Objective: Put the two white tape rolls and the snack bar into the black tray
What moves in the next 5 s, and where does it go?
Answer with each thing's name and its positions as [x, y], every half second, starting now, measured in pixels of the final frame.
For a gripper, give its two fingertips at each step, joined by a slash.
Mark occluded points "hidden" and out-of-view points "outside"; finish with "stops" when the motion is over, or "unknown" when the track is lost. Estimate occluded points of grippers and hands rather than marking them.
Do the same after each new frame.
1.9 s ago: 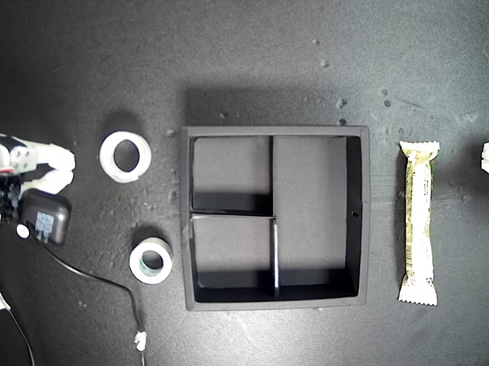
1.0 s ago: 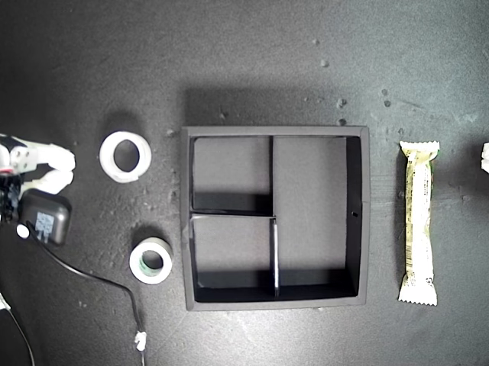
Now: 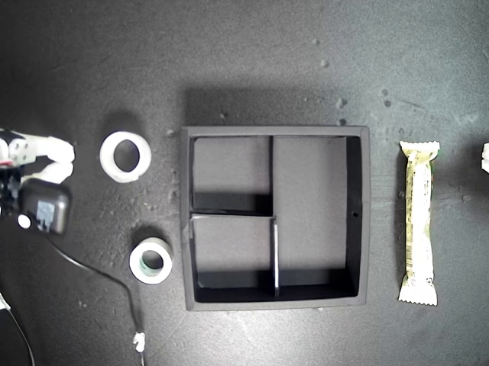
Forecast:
large white tape roll: [125, 156] [125, 156] [125, 156] [125, 156] [125, 156] [120, 148] [115, 139] [118, 147] [133, 163] [173, 190] [208, 184]
wrapped snack bar: [419, 223] [419, 223] [419, 223] [419, 223] [419, 223] [419, 223] [419, 223] [411, 213] [406, 210] [421, 226] [385, 254]
robot's left gripper: [63, 167]/[63, 166] [68, 184]/[68, 184] [95, 214]/[96, 213] [125, 206]/[130, 189] [122, 187]/[130, 166] [116, 181]/[123, 161] [121, 160]/[122, 158] [125, 169]/[126, 167] [135, 183]/[136, 181] [171, 210]/[172, 208] [206, 206]/[207, 204]
robot's right gripper: [484, 167]/[484, 167] [464, 156]/[464, 155] [453, 156]/[453, 156] [453, 187]/[453, 187] [475, 242]/[475, 241] [468, 253]/[467, 250] [444, 251]/[432, 241] [430, 221]/[407, 212] [418, 222]/[407, 219] [424, 235]/[419, 233] [389, 265]/[386, 264]

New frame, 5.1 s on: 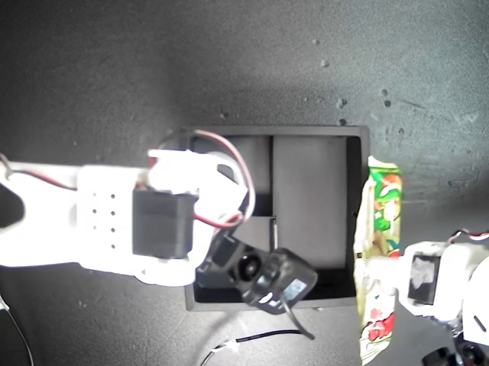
large white tape roll: [215, 182] [238, 178] [219, 178] stops
small white tape roll: [151, 261] [151, 261] [151, 261] [151, 261] [151, 261] [151, 261] [142, 255] [138, 247] [240, 255] [233, 249] hidden
wrapped snack bar: [377, 259] [343, 276] [324, 224] [313, 225] stops
robot's left gripper: [209, 206]/[210, 204] [226, 205]/[227, 202] [194, 194]/[202, 178] [141, 248]/[146, 235] [142, 291]/[147, 280] [150, 289]/[153, 278] [145, 280]/[148, 269] [145, 265]/[146, 262] [234, 282]/[235, 279] [222, 277]/[226, 268] [203, 286]/[212, 267]
robot's right gripper: [376, 271]/[373, 270] [342, 288]/[338, 287] [369, 251]/[345, 244] [418, 223]/[402, 215] outside/[485, 206] outside/[482, 213] [487, 229]/[479, 216] outside outside outside outside

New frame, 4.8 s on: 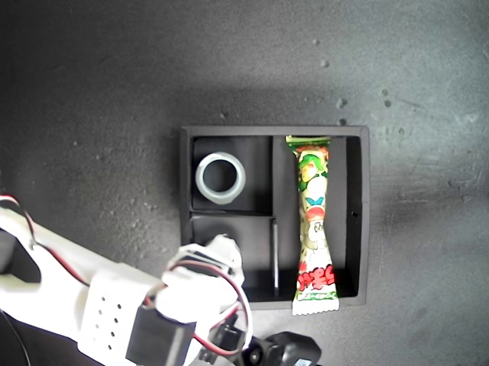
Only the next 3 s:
robot's left gripper: [210, 282]/[218, 264] [137, 228]/[139, 222] [79, 179]/[79, 178] [78, 178]/[78, 177] [72, 177]/[72, 177] [65, 178]/[65, 177] [64, 180]/[64, 179]
robot's right gripper: outside outside [487, 197]/[487, 196] [474, 182]/[474, 182] [482, 173]/[482, 173] stops

